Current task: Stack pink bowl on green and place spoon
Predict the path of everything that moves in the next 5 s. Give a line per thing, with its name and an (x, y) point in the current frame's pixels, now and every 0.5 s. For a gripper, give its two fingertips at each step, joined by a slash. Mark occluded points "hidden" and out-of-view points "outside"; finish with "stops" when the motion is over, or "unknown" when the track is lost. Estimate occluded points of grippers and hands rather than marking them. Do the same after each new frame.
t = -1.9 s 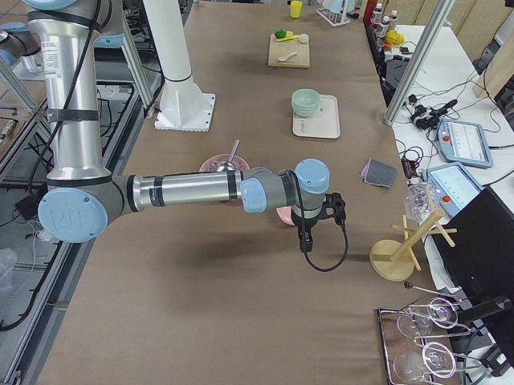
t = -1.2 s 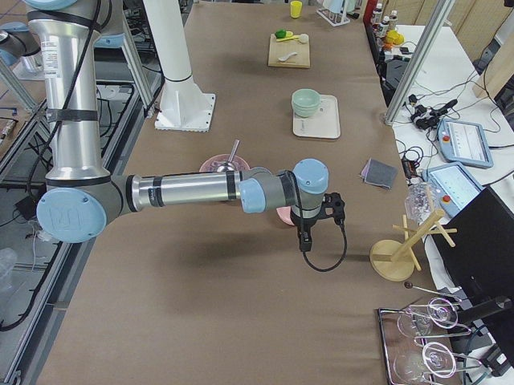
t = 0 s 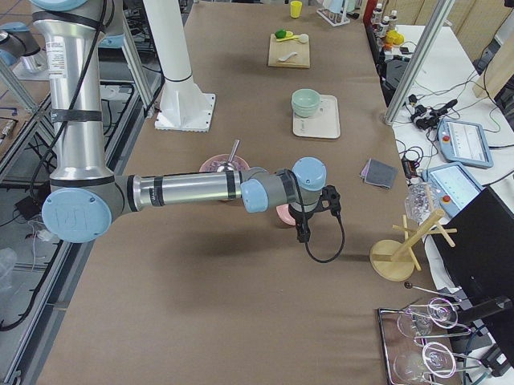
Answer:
small pink bowl: (293, 212) (294, 212) (294, 212) (299, 204) (307, 188) (315, 173) (318, 130) (316, 108) (311, 98) (307, 89) (308, 90)
robot's left gripper: outside/(286, 4) outside/(285, 4) outside/(285, 4) outside/(285, 4) outside/(285, 4) outside/(287, 5) (288, 18)/(291, 24) (289, 36)/(295, 43) (290, 40)/(295, 47) (289, 43)/(294, 51) (287, 48)/(292, 56)
robot's right gripper: (295, 213)/(300, 237) (290, 211)/(294, 235) (294, 215)/(296, 236) (294, 220)/(296, 239) (296, 223)/(296, 228) (307, 194)/(307, 195) (313, 137)/(313, 138) (308, 103)/(307, 103) (301, 96)/(301, 97) stops

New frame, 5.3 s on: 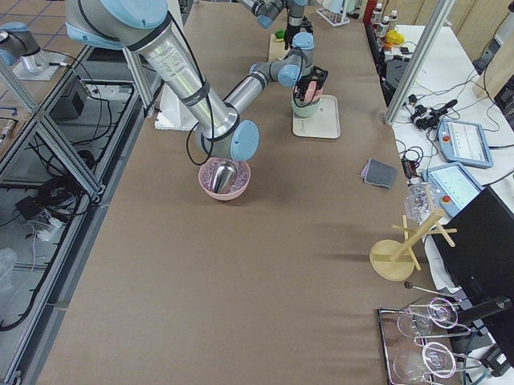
white spoon: hidden hidden hidden hidden (294, 61) (301, 73) (306, 85) (309, 91) stops
robot's left gripper: (286, 50)/(290, 58) (285, 53)/(290, 60) (288, 57)/(290, 60) (289, 57)/(290, 58) (298, 63)/(299, 63) (306, 80)/(307, 80) (307, 84)/(310, 86) (307, 62)/(311, 68) (303, 29)/(301, 36) (297, 6)/(293, 13) (293, 2)/(290, 8)
robot's right gripper: (302, 100)/(302, 101) (304, 96)/(302, 100) (310, 86)/(302, 100) (314, 86)/(306, 101) (317, 105)/(310, 122) (316, 135)/(312, 154) (311, 156)/(310, 177) (311, 166)/(311, 188) (315, 190)/(318, 213) (312, 218)/(318, 242) (308, 229)/(315, 255)

